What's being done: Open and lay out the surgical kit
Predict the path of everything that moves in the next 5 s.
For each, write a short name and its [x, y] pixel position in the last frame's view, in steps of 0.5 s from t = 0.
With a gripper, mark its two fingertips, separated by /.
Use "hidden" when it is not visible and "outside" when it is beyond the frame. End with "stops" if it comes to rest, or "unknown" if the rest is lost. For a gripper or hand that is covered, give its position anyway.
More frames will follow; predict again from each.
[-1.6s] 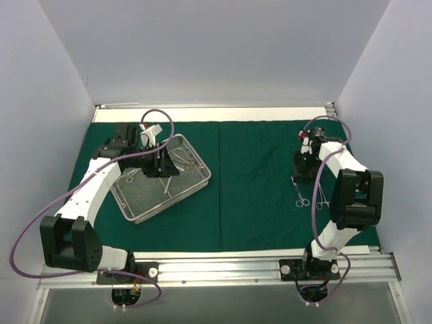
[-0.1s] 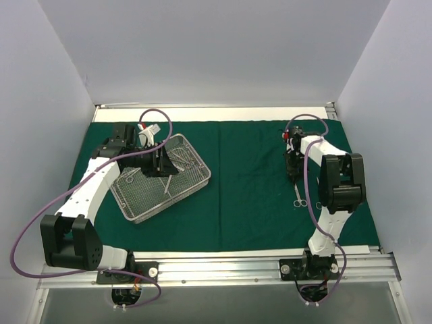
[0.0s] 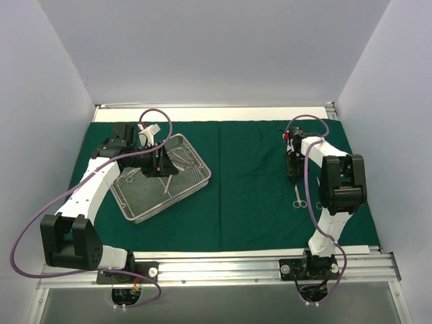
curved steel scissors: [134, 173] [134, 173] [134, 173] [134, 173] [134, 173] [134, 173] [134, 173] [134, 173] [134, 173] [141, 174] [160, 177]
left gripper: [178, 173]/[177, 169] [168, 175]/[174, 170] [156, 173]/[168, 169] [142, 175]/[154, 172] [129, 181]/[142, 180] [126, 181]/[137, 182] [127, 181]/[136, 181] [128, 181]/[135, 181] [129, 181]/[135, 181] [138, 182]/[142, 182] [157, 181]/[167, 182]
right gripper: [294, 182]/[296, 182] [290, 178]/[300, 177] [278, 165]/[293, 163] [254, 158]/[266, 158] [237, 166]/[247, 166] [232, 168]/[242, 169] stops

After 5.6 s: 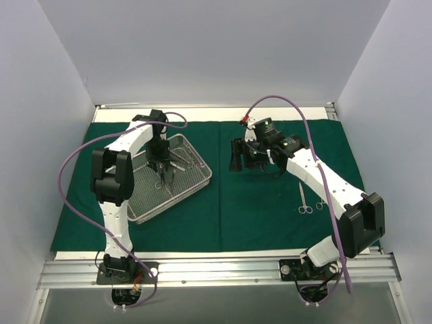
curved steel scissors: [161, 177] [161, 176] [159, 171] [198, 162] [206, 157] [210, 153] [233, 164] [260, 179] [286, 194] [288, 197] [288, 199]
left gripper: [155, 171]/[168, 170] [161, 175]/[163, 175] [160, 168]/[163, 167] [198, 162]/[198, 159] [207, 157]/[207, 155] [211, 155]/[211, 152] [202, 159]/[202, 156] [190, 166]/[190, 163] [178, 172]/[178, 168] [173, 170]/[173, 167] [171, 171]/[171, 168]
right gripper: [230, 170]/[240, 171] [230, 170]/[240, 171] [224, 165]/[235, 164] [205, 146]/[209, 141] [205, 143]/[209, 138] [206, 143]/[209, 138] [228, 155]/[231, 152] [257, 170]/[260, 169] [285, 186]/[287, 186] [286, 191]/[289, 191] [286, 193]/[289, 193]

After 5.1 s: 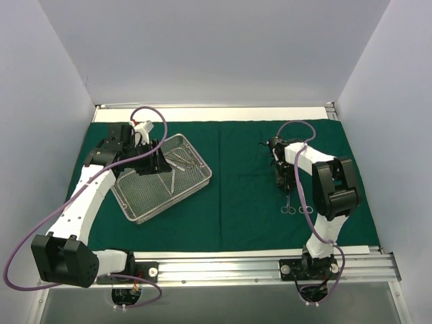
slim steel scissors: [184, 160] [184, 160] [184, 160] [183, 160] [180, 162] [177, 166] stops
left gripper: [171, 171]/[171, 168] [173, 167]/[176, 164] [175, 160]/[183, 159] [181, 157]/[188, 155] [177, 163]/[185, 164] [175, 162]/[181, 162] [171, 158]/[179, 157] [167, 158]/[175, 157] [168, 157]/[176, 155] [168, 153]/[177, 151] [169, 158]/[176, 157]
right gripper: [286, 194]/[290, 194] [276, 182]/[284, 182] [262, 166]/[275, 166] [266, 163]/[279, 163] [265, 163]/[278, 163] [265, 163]/[278, 163] stops

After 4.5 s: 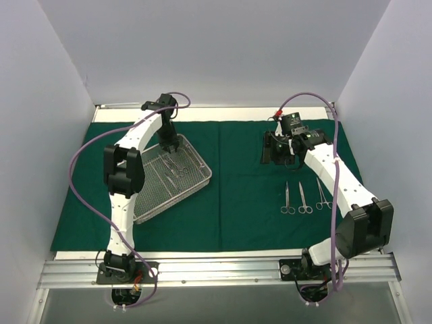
steel tweezers: [169, 166] [169, 166] [167, 167] [161, 169] [154, 172] stops
flat steel scalpel handle: [171, 181] [171, 181] [169, 182] [161, 188] [153, 194] stops
left gripper: [168, 153]/[177, 151] [169, 157]/[176, 156] [170, 161]/[175, 160] [171, 158]/[175, 158] [172, 155]/[175, 155] [172, 159]/[179, 158] [172, 164]/[182, 160] [173, 166]/[180, 164] [173, 168]/[177, 167] [174, 169]/[178, 169] [175, 170]/[179, 170]
right gripper: [262, 163]/[275, 163] [262, 163]/[275, 163] [261, 163]/[274, 163] [256, 159]/[269, 160] [251, 155]/[263, 157] [239, 154]/[251, 155] [230, 153]/[243, 154] [236, 154]/[249, 155] stops

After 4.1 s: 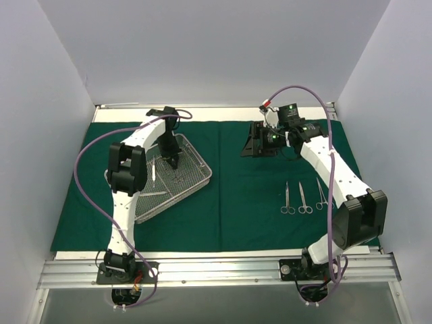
slim steel scissors: [176, 171] [177, 172] [178, 172] [178, 173] [179, 173] [180, 174] [181, 174] [180, 174] [181, 161] [192, 146] [195, 145]
left gripper: [173, 168]/[177, 168] [175, 169]/[178, 169] [176, 171]/[180, 170] [177, 172]/[181, 172] [178, 173]/[183, 173] [179, 174]/[184, 174] [182, 176]/[185, 176] [182, 176]/[184, 175] [181, 159]/[184, 157] [192, 147]/[193, 144] [195, 146]/[195, 144]
right gripper: [241, 156]/[254, 157] [240, 155]/[252, 156] [238, 154]/[250, 155] [237, 153]/[248, 155] [236, 152]/[246, 154] [235, 151]/[245, 154] [234, 151]/[243, 153] [216, 158]/[226, 160] [206, 156]/[214, 159] [201, 151]/[208, 154] [198, 143]/[204, 147]

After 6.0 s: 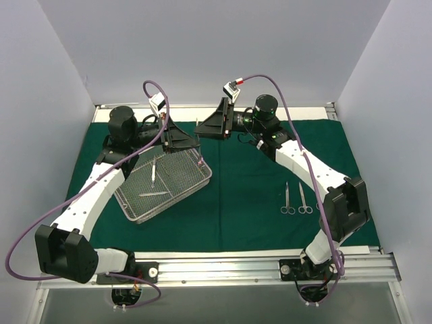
slim steel scissors: [199, 145] [199, 145] [197, 146] [247, 182] [269, 198] stops
steel tweezers: [154, 172] [154, 172] [154, 172] [154, 172] [154, 172] [154, 172] [154, 172] [154, 172] [155, 168] [156, 163] [167, 171]
left gripper: [200, 146]/[199, 144] [199, 146]/[198, 144] [196, 146]/[195, 143] [162, 165]/[167, 162] [148, 171]/[157, 169] [144, 173]/[153, 169] [143, 179]/[154, 177] [146, 171]/[155, 168] [150, 166]/[156, 164] [155, 161]/[158, 160] [166, 168]/[168, 166]
right gripper: [194, 131]/[198, 136] [194, 132]/[197, 135] [192, 135]/[194, 137] [245, 173]/[248, 173] [268, 189]/[271, 189] [269, 190]/[273, 190] [264, 189]/[277, 189] [259, 163]/[273, 164] [236, 160]/[248, 160] [211, 158]/[222, 158] [182, 171]/[192, 170]

